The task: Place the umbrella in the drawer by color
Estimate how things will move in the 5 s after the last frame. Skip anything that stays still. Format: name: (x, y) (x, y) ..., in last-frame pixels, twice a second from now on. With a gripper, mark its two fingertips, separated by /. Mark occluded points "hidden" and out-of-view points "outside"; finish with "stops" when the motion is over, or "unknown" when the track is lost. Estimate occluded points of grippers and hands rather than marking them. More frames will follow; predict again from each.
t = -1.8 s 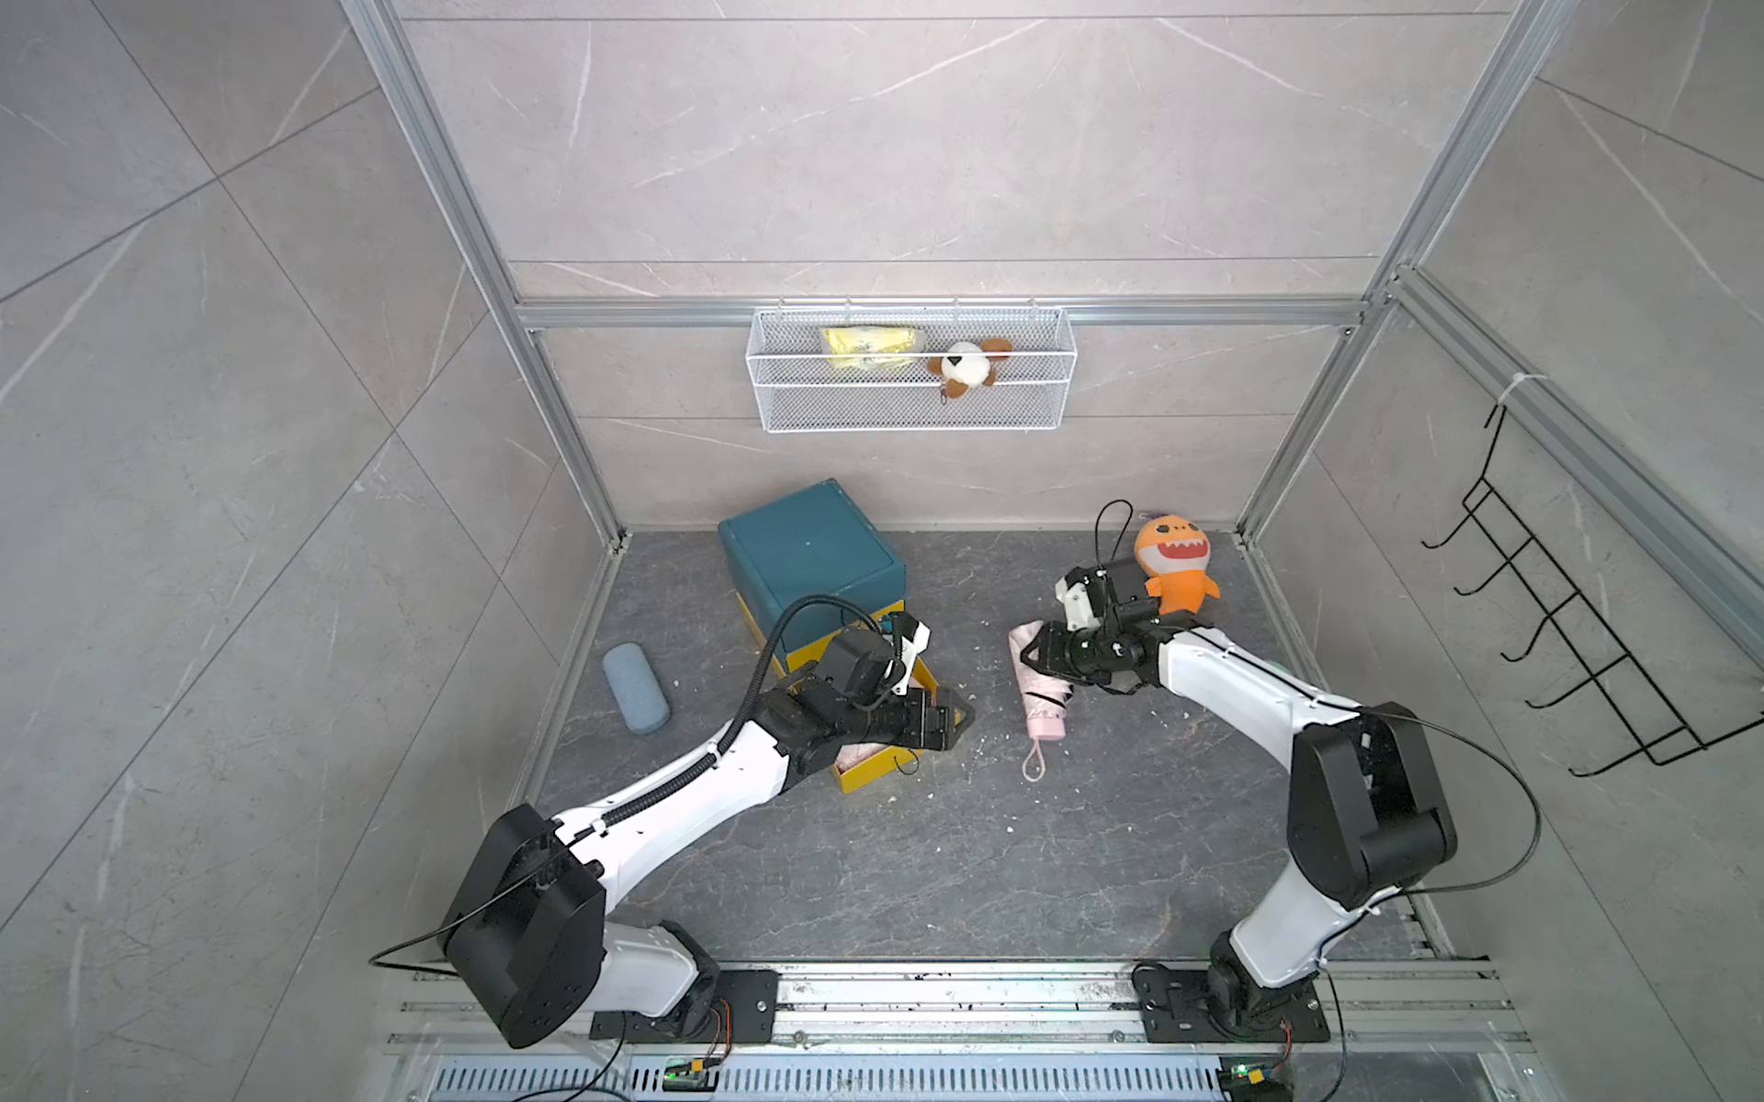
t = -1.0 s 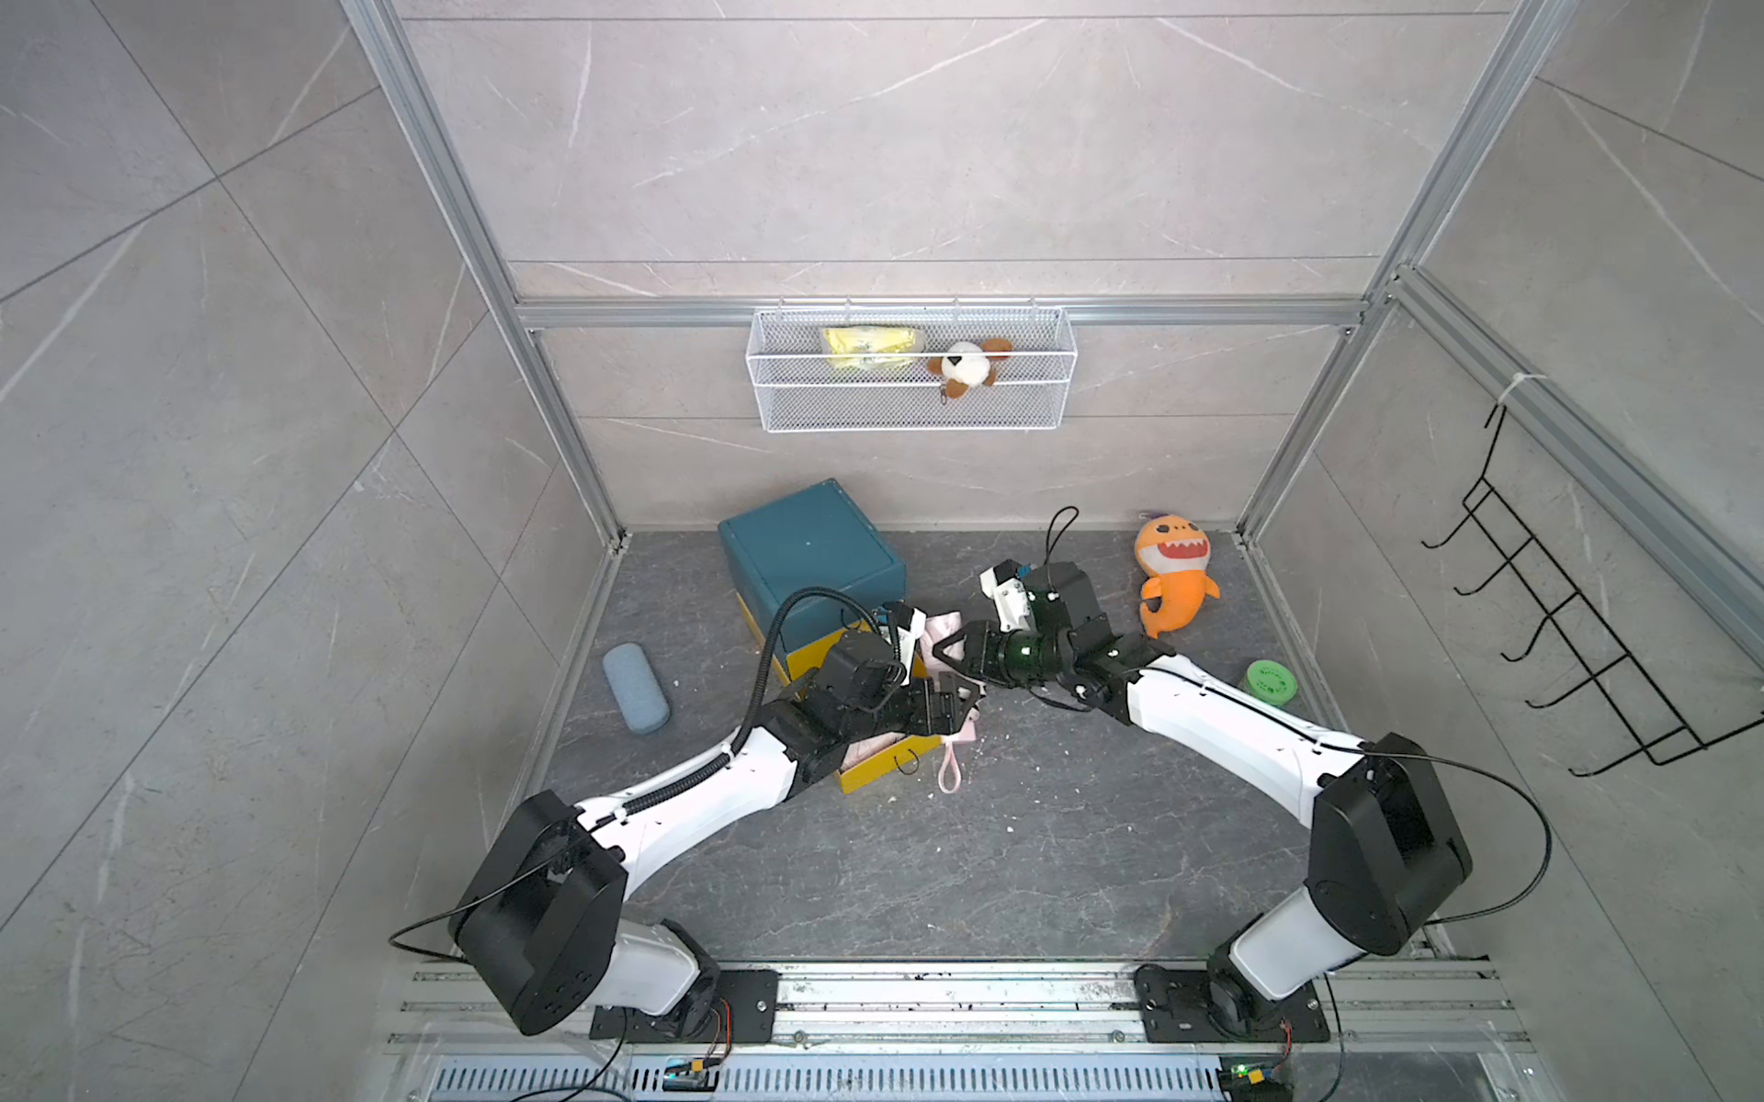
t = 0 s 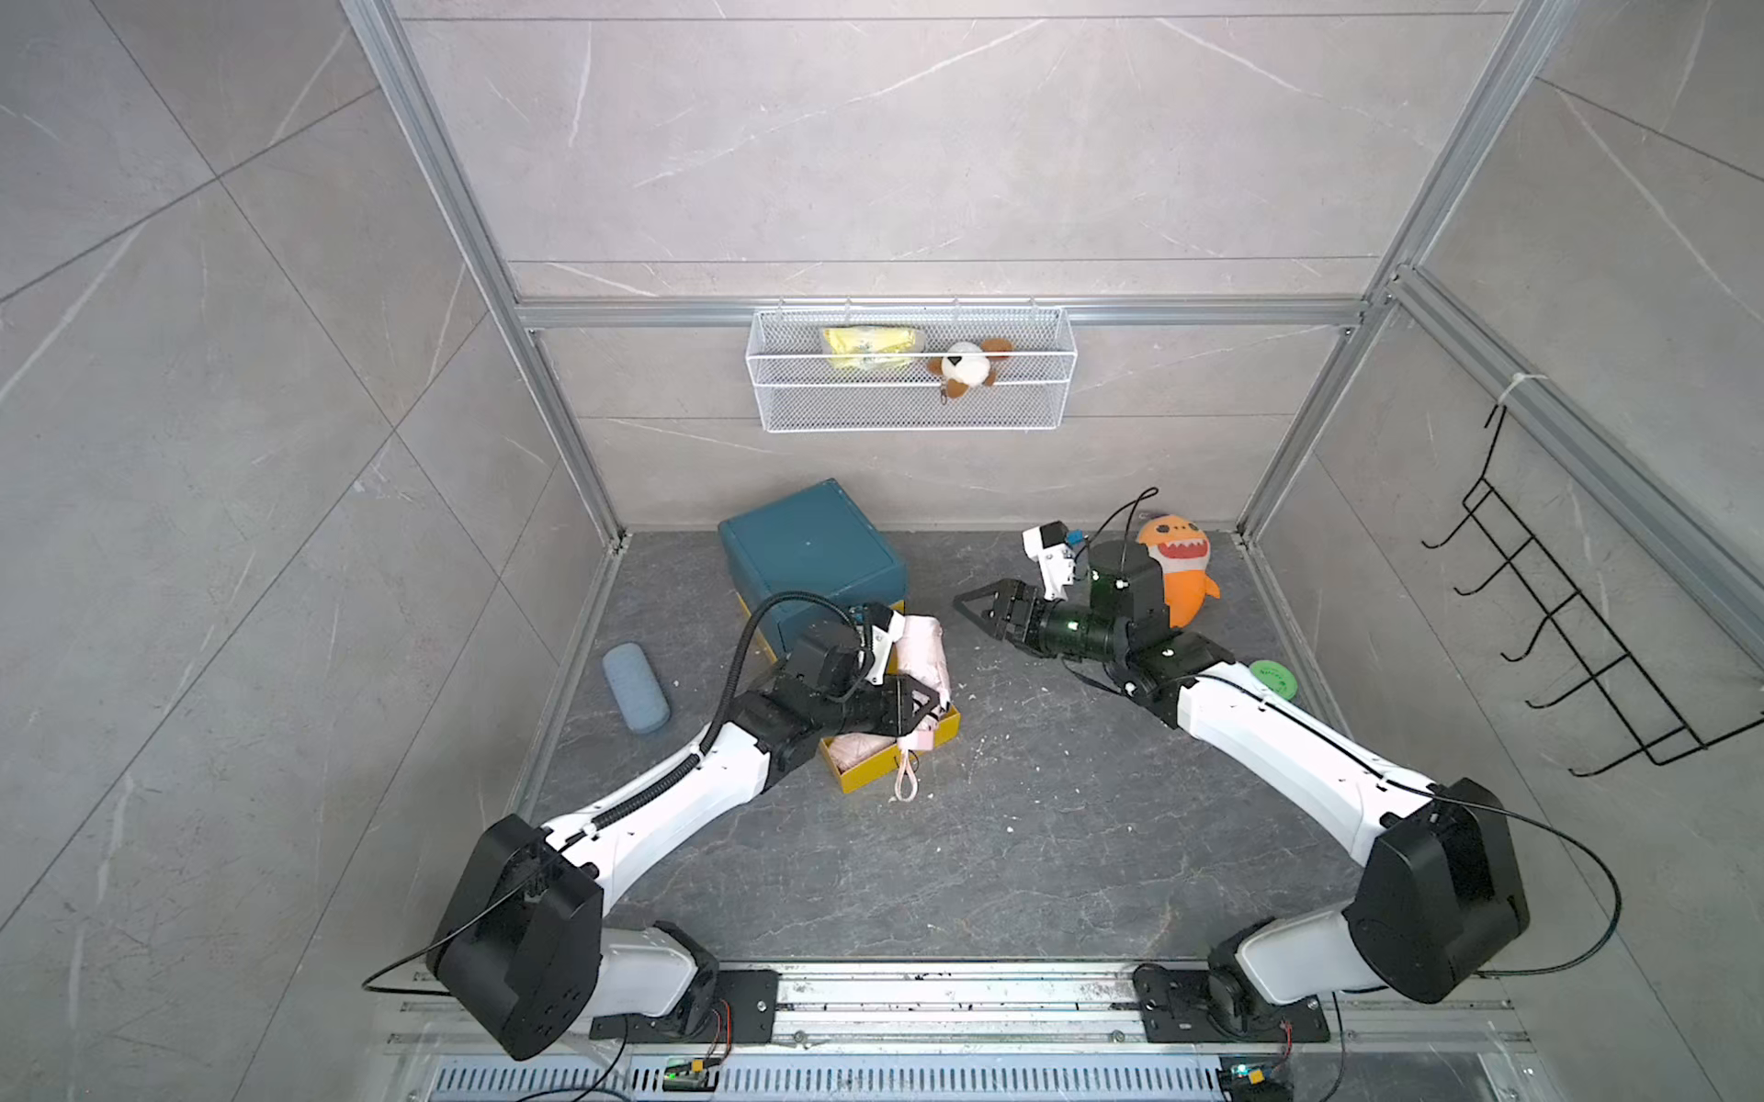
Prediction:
pink folded umbrella: (921, 680) (935, 688) (943, 693) (944, 694) (944, 697) (917, 700) (878, 691) (867, 679) stops
robot's left gripper: (923, 697)/(938, 699) (948, 707)/(960, 708) (948, 713)/(960, 713) (952, 714)/(963, 714) (941, 710)/(968, 710) (830, 693)/(881, 690) (801, 728)/(855, 723) (798, 734)/(852, 729) stops
robot's right gripper: (954, 603)/(981, 616) (947, 632)/(969, 639) (947, 648)/(972, 654) (927, 661)/(947, 667) (930, 661)/(942, 666) (904, 661)/(917, 670) (890, 645)/(903, 657) (872, 644)/(886, 655) (870, 646)/(885, 658) (870, 649)/(903, 668) (914, 608)/(950, 623)

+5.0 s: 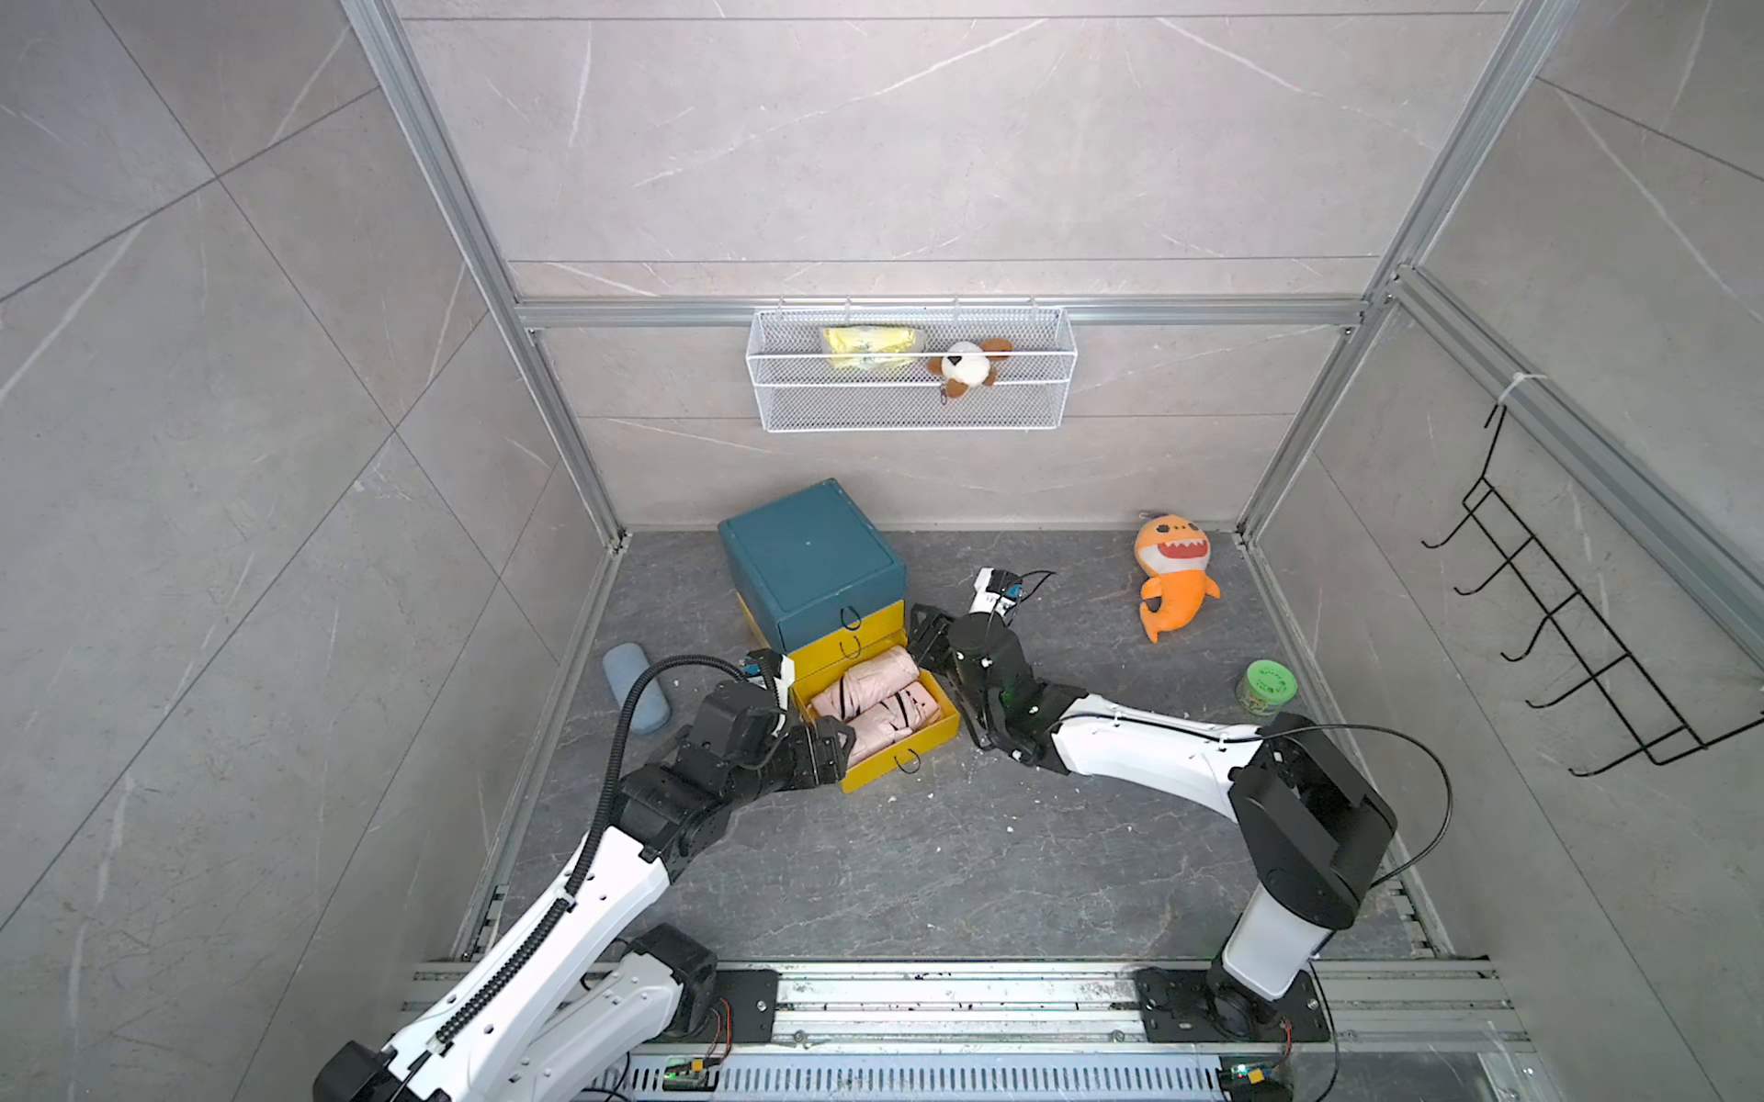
pink folded umbrella: (882, 725) (882, 725) (882, 725) (882, 725) (880, 725) (876, 721) (871, 710) (864, 692) (845, 665) hidden hidden
yellow drawer: (874, 714) (874, 714) (874, 714) (874, 714) (874, 714) (870, 710) (865, 699) (859, 681) (838, 652) (830, 639) (827, 634)
robot's left gripper: (799, 742)/(853, 735) (769, 676)/(832, 656) (736, 612)/(792, 576) (747, 608)/(797, 573) (755, 598)/(795, 569) stops
robot's right gripper: (914, 609)/(950, 624) (904, 690)/(948, 687) (906, 760)/(949, 746) (899, 775)/(941, 762) (886, 770)/(925, 758) (884, 756)/(911, 747) (892, 750)/(904, 747) (880, 723)/(892, 720) (857, 691)/(871, 691) (841, 674)/(867, 679) (851, 680)/(887, 687)

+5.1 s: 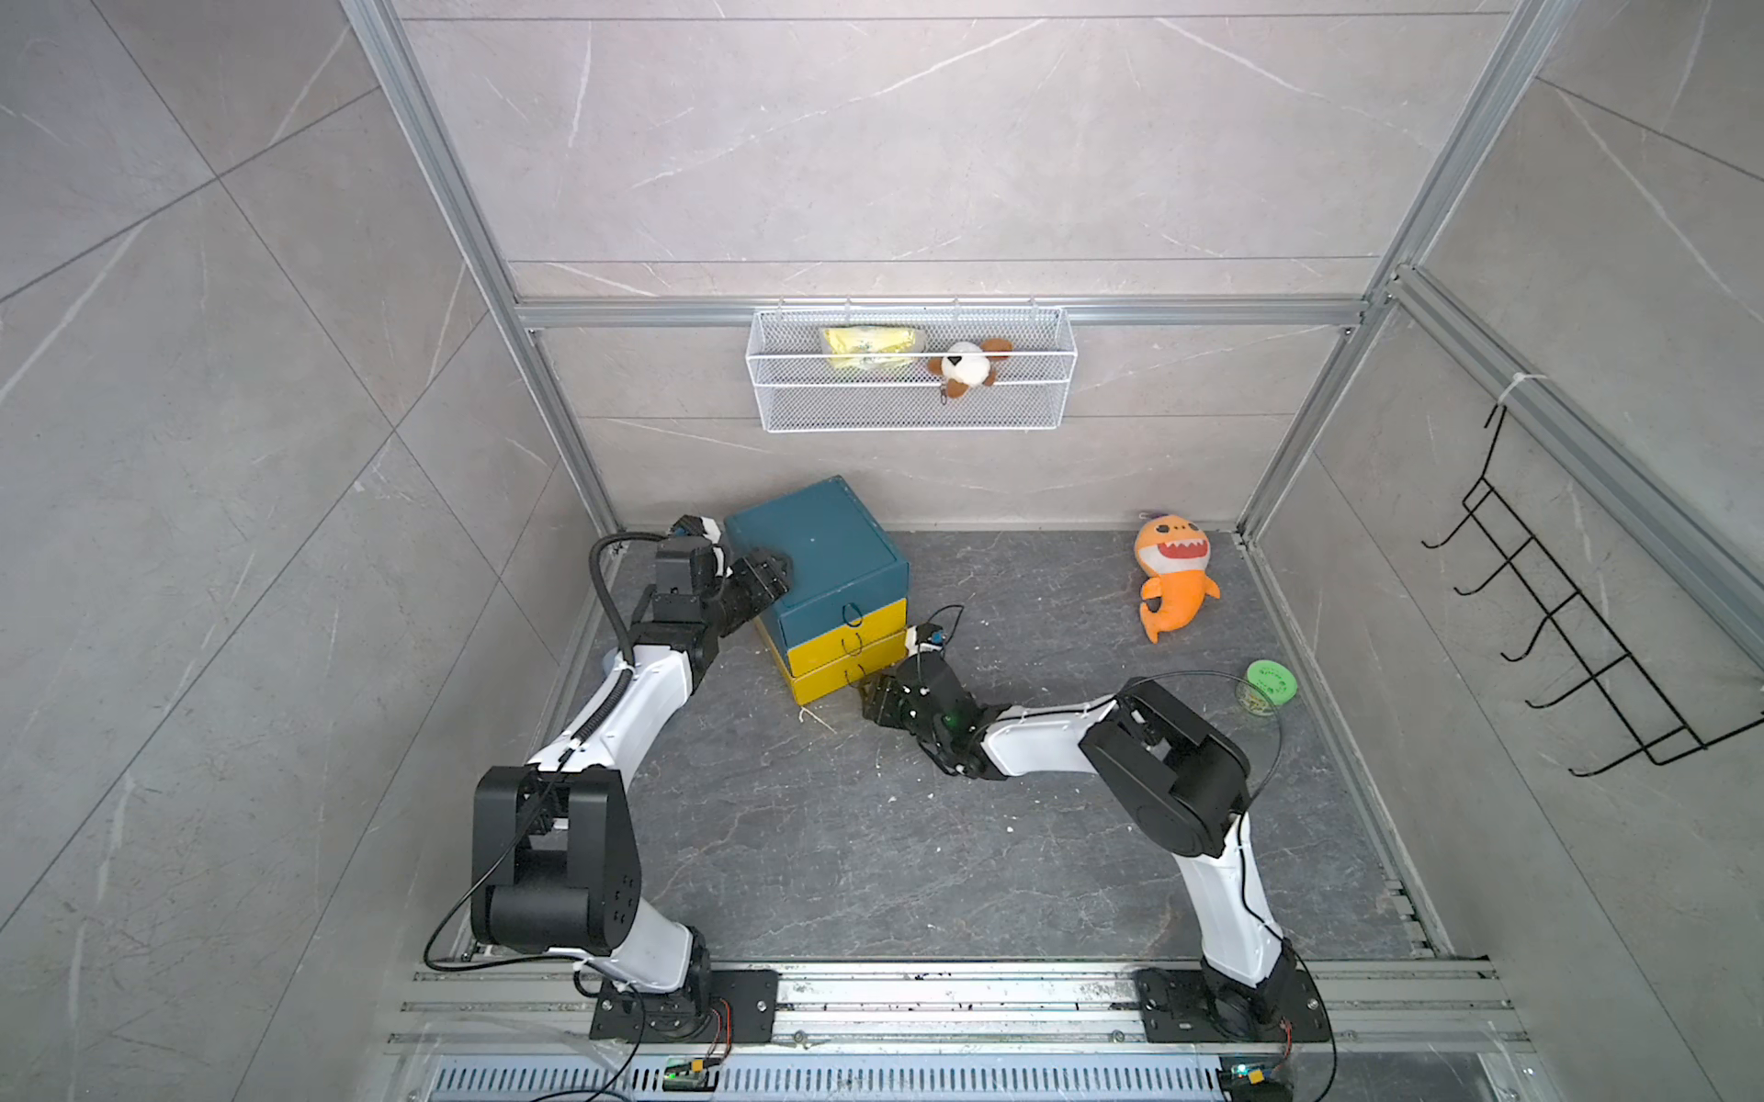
yellow drawer: (827, 634) (827, 634) (827, 634) (832, 631) (874, 623) (932, 631) (954, 638) stops
teal and yellow drawer cabinet: (821, 584) (821, 584) (821, 584) (827, 581) (872, 577) (933, 589) (958, 597) stops
robot's left gripper: (759, 593)/(793, 566) (759, 595)/(795, 567) (761, 595)/(797, 567) (768, 589)/(805, 563) (802, 574)/(840, 552) (882, 579)/(924, 563) (889, 599)/(941, 584) (772, 614)/(846, 600) (665, 693)/(744, 675) (645, 713)/(714, 697) (639, 695)/(707, 677)
robot's right gripper: (861, 684)/(898, 690) (905, 590)/(950, 598) (876, 499)/(923, 505) (859, 539)/(904, 545) (891, 557)/(933, 564) (971, 581)/(1017, 591) (988, 599)/(1038, 606) (1028, 589)/(1094, 591) (1060, 638)/(1134, 631) (1102, 664)/(1177, 672) (1152, 658)/(1230, 680)

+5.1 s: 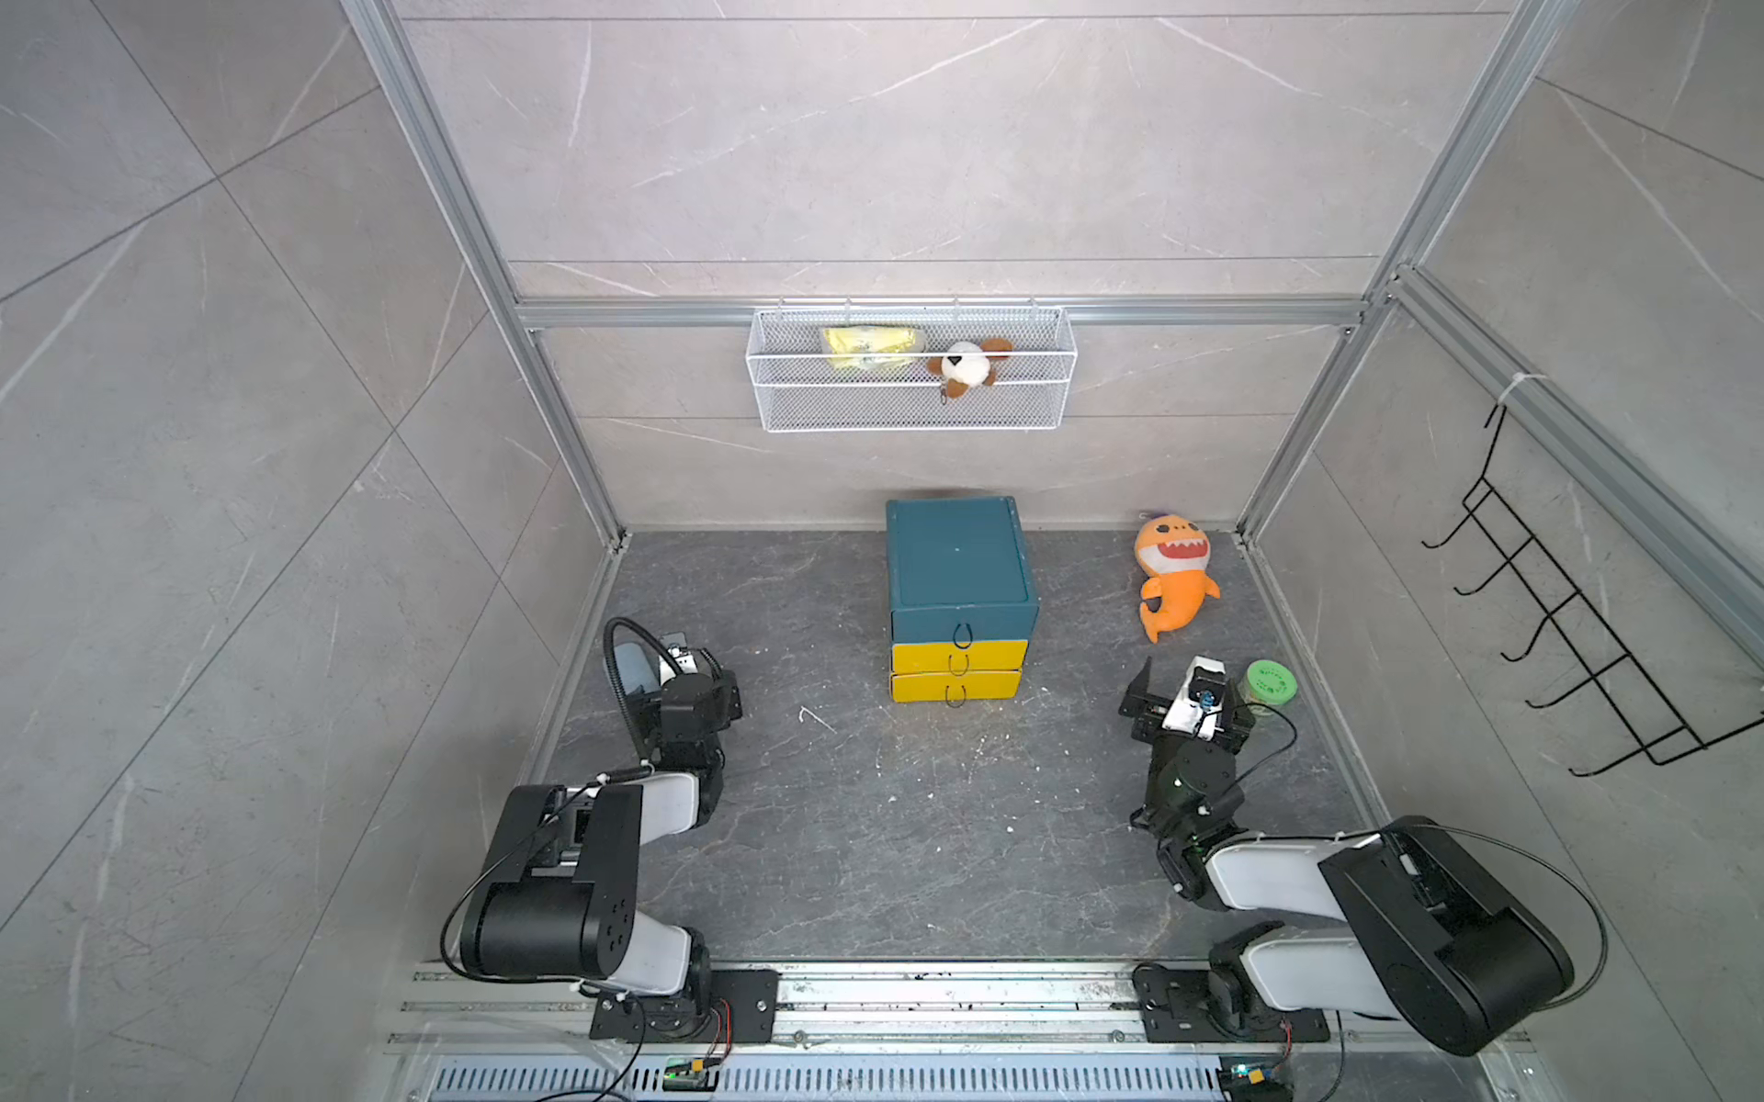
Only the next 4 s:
robot's left gripper: (643, 690)/(710, 673) (645, 695)/(713, 679) (672, 636)/(733, 631) (674, 677)/(736, 678) (650, 708)/(717, 696) (656, 702)/(723, 690) (658, 701)/(725, 690) (663, 714)/(730, 703) (654, 699)/(721, 686)
robot's right gripper: (1150, 661)/(1228, 682) (1132, 676)/(1204, 683) (1120, 672)/(1190, 676) (1120, 672)/(1189, 676) (1120, 672)/(1189, 676) (1120, 672)/(1189, 676) (1119, 673)/(1188, 676) (1121, 692)/(1190, 694) (1117, 672)/(1186, 674)

